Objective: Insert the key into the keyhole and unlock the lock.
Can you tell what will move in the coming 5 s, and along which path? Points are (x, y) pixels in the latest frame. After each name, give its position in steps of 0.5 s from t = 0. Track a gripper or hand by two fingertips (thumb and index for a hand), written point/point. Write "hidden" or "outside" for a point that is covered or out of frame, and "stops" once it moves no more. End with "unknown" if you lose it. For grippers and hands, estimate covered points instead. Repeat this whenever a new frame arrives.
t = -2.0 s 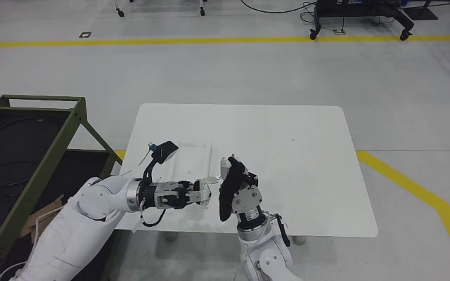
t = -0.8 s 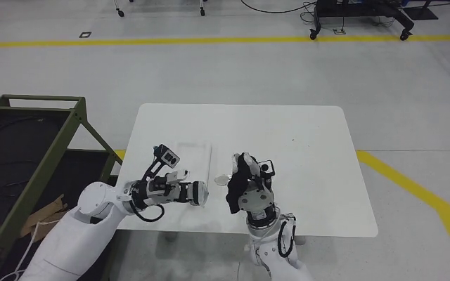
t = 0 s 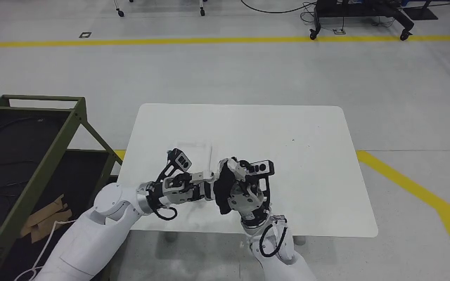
small key with pale head: (219, 179) hidden hidden hidden hidden hidden hidden hidden hidden hidden (208, 182)
robot's left gripper: (222, 188)/(213, 175) (217, 182)/(212, 175) (216, 181)/(213, 177) (217, 181)/(216, 181) (219, 183)/(219, 183) (221, 186)/(221, 186) (225, 190)/(225, 191) (222, 189)/(222, 189) (218, 185)/(218, 186) stops
robot's right gripper: (227, 160)/(225, 161) (219, 165)/(217, 165) (220, 162)/(219, 163) (221, 163)/(220, 164) (221, 165)/(219, 165) (222, 163)/(221, 164) (222, 161)/(221, 162) (222, 160)/(220, 161) (219, 161)/(218, 162) (218, 163)/(217, 164) (224, 158)/(223, 158)

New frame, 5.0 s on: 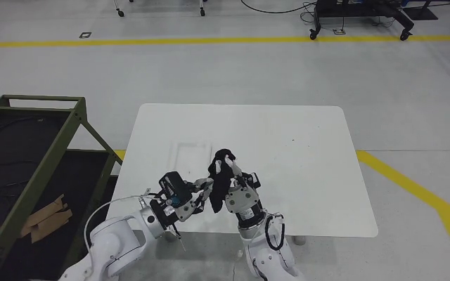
black fabric-covered chain lock: (220, 179) (220, 186) (222, 183) (225, 179) (225, 181) (224, 189) (231, 192) (237, 190) stops
small key with pale head: (208, 182) (204, 180) (203, 175) (207, 166) (220, 166) hidden (221, 166) stops
robot's left gripper: (215, 183)/(216, 184) (213, 180)/(213, 181) (205, 172)/(206, 172) (214, 157)/(214, 157) (204, 156)/(220, 162) (192, 145)/(207, 163) stops
robot's right gripper: (224, 158)/(223, 158) (224, 157)/(223, 158) (226, 152)/(224, 153) (240, 137)/(238, 137) (237, 143)/(236, 143) (217, 150)/(216, 151) (227, 154)/(227, 155) (250, 147)/(247, 162) (238, 155)/(249, 166) (255, 135)/(258, 150) (300, 130)/(275, 137)

